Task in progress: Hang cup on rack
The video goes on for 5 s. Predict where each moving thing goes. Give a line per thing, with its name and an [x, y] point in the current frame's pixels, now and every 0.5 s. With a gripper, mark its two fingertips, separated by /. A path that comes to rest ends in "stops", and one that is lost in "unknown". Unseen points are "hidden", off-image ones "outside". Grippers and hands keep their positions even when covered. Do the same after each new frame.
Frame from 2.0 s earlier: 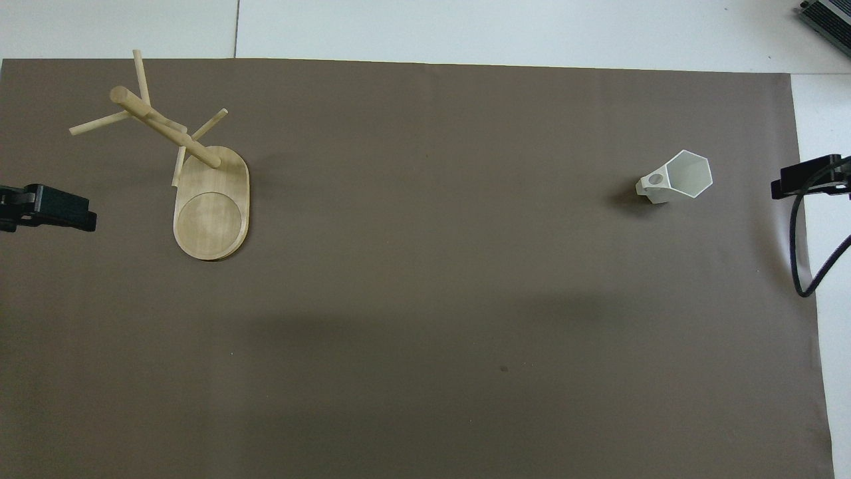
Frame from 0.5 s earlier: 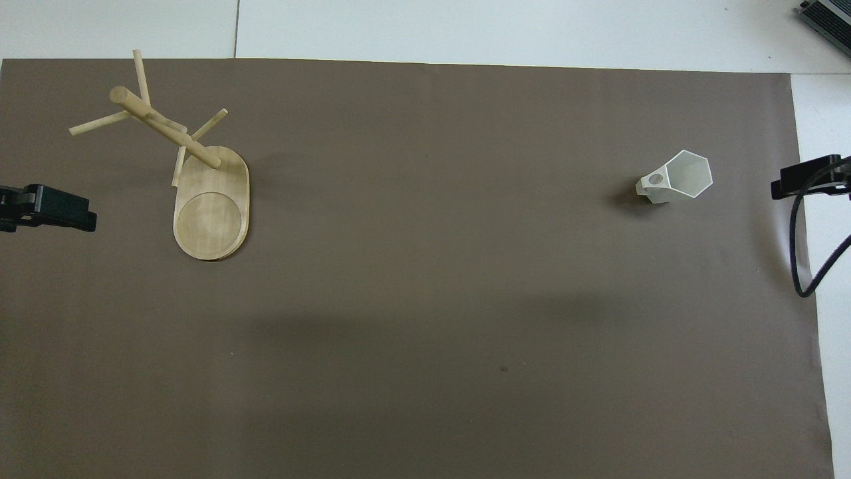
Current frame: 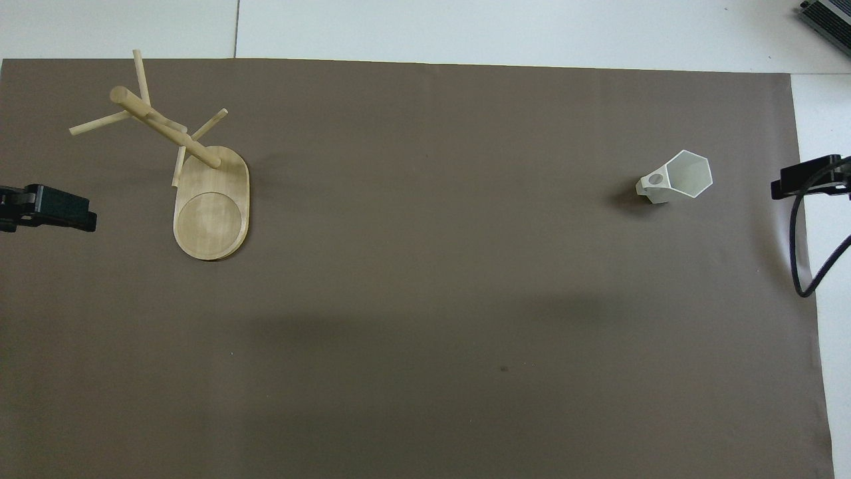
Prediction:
robot's right gripper: [850, 192]/[778, 191] [847, 187]/[775, 186] [819, 177]/[752, 178] [792, 167]/[732, 173] [761, 158]/[706, 164] [744, 164]/[691, 169] [736, 173]/[686, 178] [735, 178]/[685, 183] [725, 185]/[678, 185] [731, 175]/[685, 175] [720, 176]/[689, 175]

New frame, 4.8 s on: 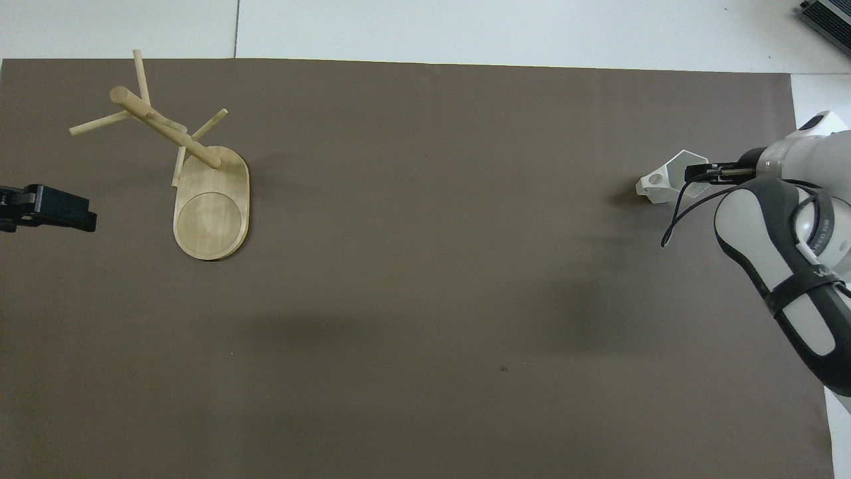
white faceted cup: [675, 177] [675, 177] [676, 177] [677, 175] [672, 176] [635, 167] [556, 159] [437, 155] [367, 158] [316, 173] [314, 176]
robot's left gripper: [89, 220]/[14, 221] [89, 220]/[14, 221] [89, 220]/[14, 221] [91, 221]/[16, 221] [88, 221]/[12, 222] [122, 224]/[56, 248] [195, 201]/[165, 259] [246, 184]/[246, 250] [305, 172]/[318, 240] [296, 151]/[317, 219] [300, 153]/[319, 211]
robot's right gripper: [726, 176]/[686, 175] [715, 176]/[693, 175] [706, 176]/[699, 176] [704, 175]/[702, 175] [708, 173]/[705, 173] [669, 165]/[667, 165] [594, 161]/[592, 160] [476, 165]/[474, 164] [414, 170]/[412, 169] [360, 187]/[358, 186] [356, 189]/[354, 188]

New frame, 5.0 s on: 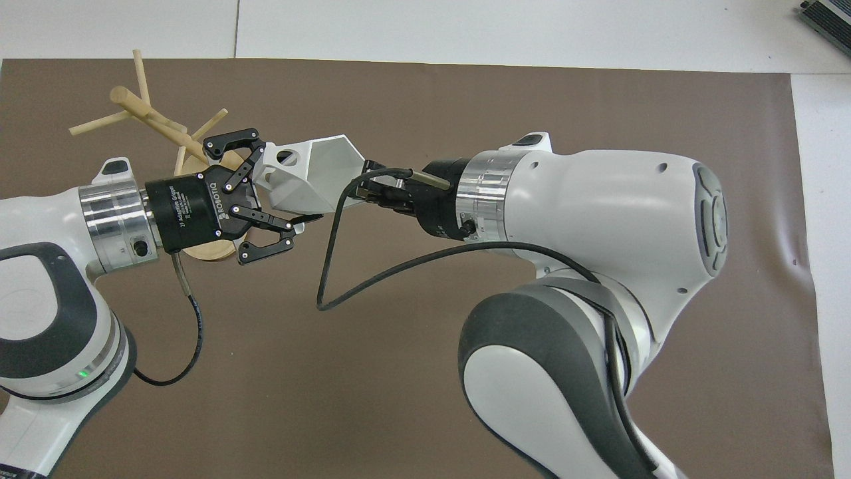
white faceted cup: [314, 176] [314, 175] [314, 173] [309, 181] [288, 180] [264, 169] [244, 161] [222, 151] [217, 146] [211, 139] [204, 136]
robot's left gripper: [301, 153]/[319, 210] [303, 155]/[320, 209] [306, 158]/[324, 211] [300, 164]/[317, 215] [273, 177]/[295, 219] [242, 167]/[272, 199] [227, 164]/[259, 192] [201, 158]/[236, 183] [200, 154]/[235, 177] [193, 149]/[230, 170] [188, 149]/[225, 166]
robot's right gripper: [356, 189]/[354, 188] [357, 190]/[352, 188] [372, 195]/[343, 182] [413, 185]/[361, 162] [437, 171]/[386, 145] [536, 132]/[490, 105] [640, 125]/[586, 119] [744, 143]/[690, 150] [797, 184]/[741, 190] [828, 197]/[765, 209] [837, 213]/[772, 226]

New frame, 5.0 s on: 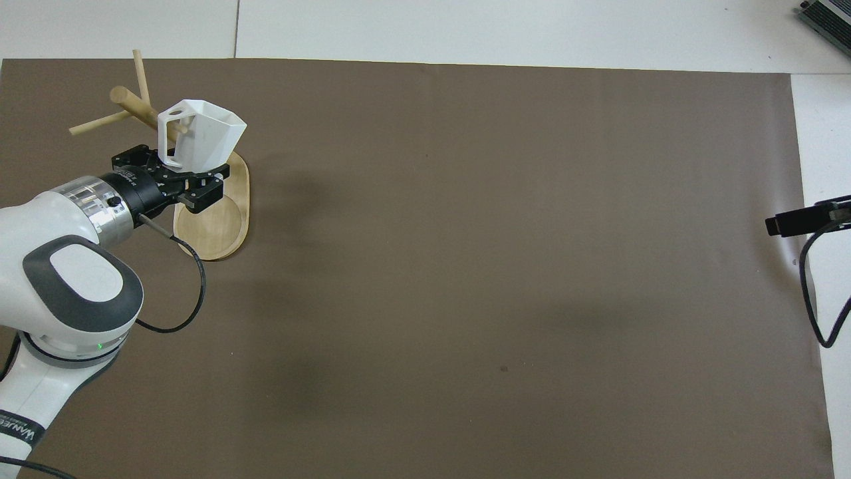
robot's left gripper: [188, 149]/[225, 166] [184, 147]/[222, 163] [182, 147]/[220, 163] [179, 147]/[217, 162] [167, 146]/[216, 165] [159, 148]/[207, 166] [138, 153]/[183, 170] [99, 168]/[143, 197] [86, 181]/[129, 224] [103, 181]/[126, 241] [112, 204]/[96, 266]

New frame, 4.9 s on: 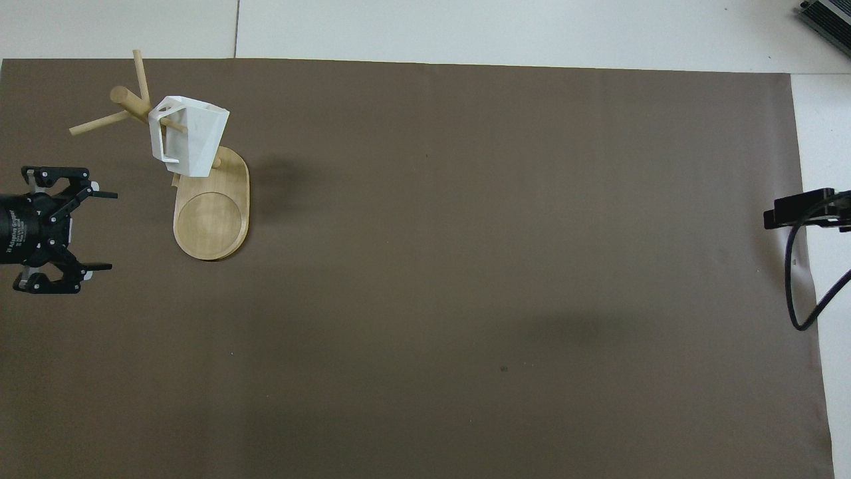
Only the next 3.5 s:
robot's left gripper: [110, 195]/[105, 260] [113, 215]/[74, 268] [112, 234]/[44, 257] [118, 230]/[43, 240] [101, 217]/[26, 227] [115, 215]/[41, 224] [110, 217]/[36, 220] [102, 212]/[26, 214]

